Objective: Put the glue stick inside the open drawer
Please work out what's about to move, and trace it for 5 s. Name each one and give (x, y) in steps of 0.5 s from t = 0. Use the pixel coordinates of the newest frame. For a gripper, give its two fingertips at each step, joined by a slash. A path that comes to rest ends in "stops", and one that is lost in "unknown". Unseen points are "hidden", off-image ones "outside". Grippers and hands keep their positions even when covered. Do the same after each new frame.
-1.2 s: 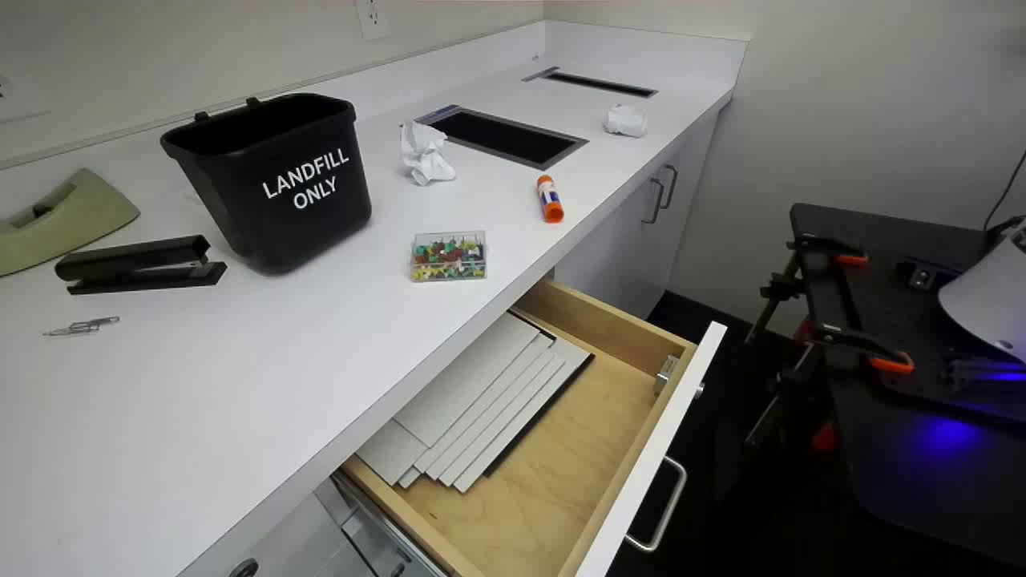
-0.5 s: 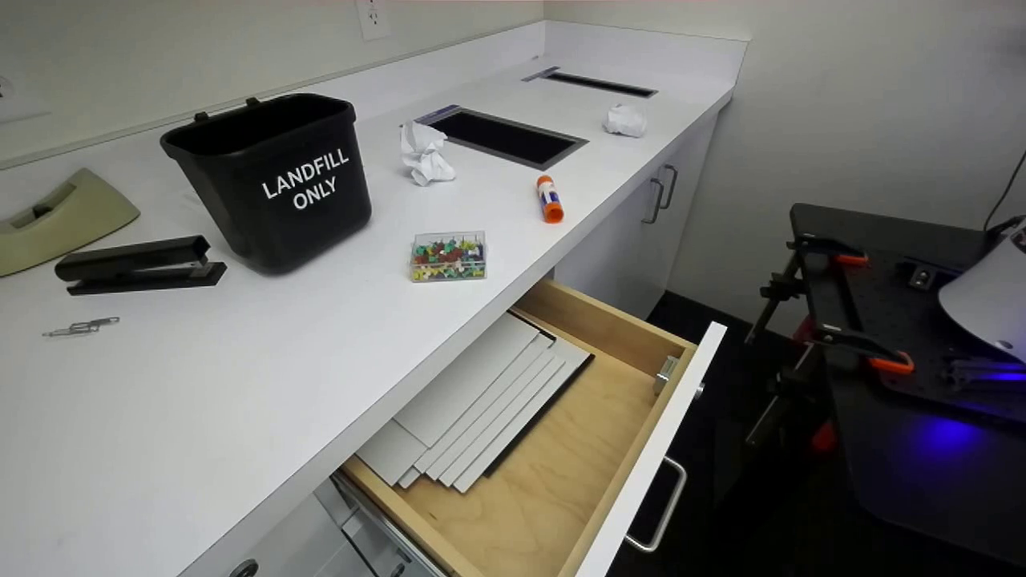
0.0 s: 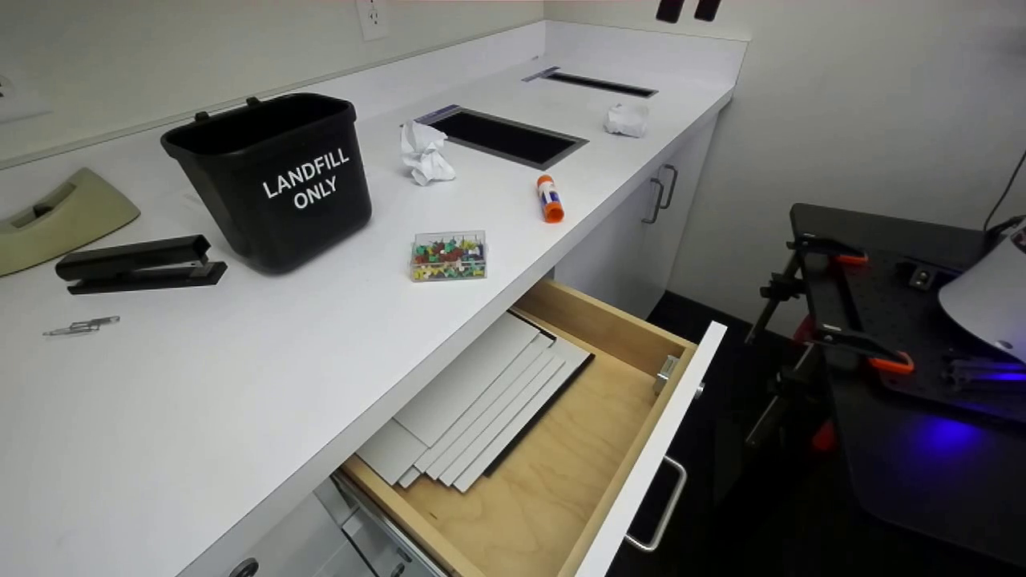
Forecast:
orange glue stick: (548, 199) (548, 199) (548, 199) (548, 199) (548, 199) (548, 199) (548, 199) (547, 199) (551, 201) (574, 225) (599, 256)
gripper: (697, 21)/(664, 22) (622, 82)/(573, 90) (598, 132)/(544, 140) (594, 138)/(540, 147) (589, 154)/(535, 166) (584, 169)/(530, 180) (573, 185)/(522, 193) (556, 193)/(533, 197) (548, 193)/(531, 197) (562, 215)/(547, 224) (583, 251)/(572, 265)

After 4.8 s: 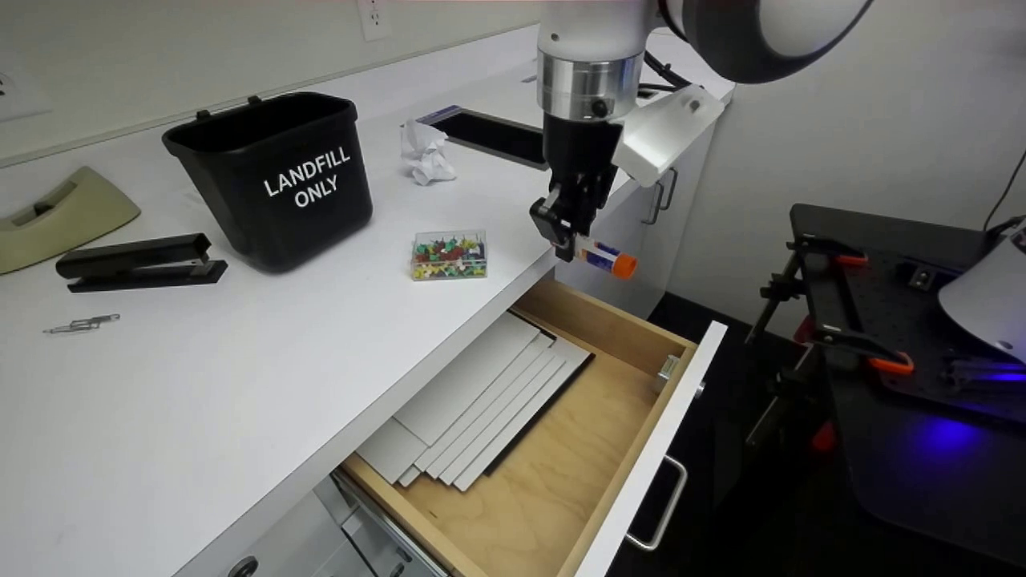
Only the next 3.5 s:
orange glue stick: (596, 253) (604, 259) (570, 326) (544, 388) (542, 433) (537, 475) (531, 516) (527, 537)
gripper: (576, 243)/(563, 256) (584, 250)/(574, 264) (541, 303)/(530, 317) (520, 381)/(512, 400) (522, 420)/(515, 440) (516, 412)/(499, 463) (502, 381)/(481, 455) (533, 337)/(518, 416)

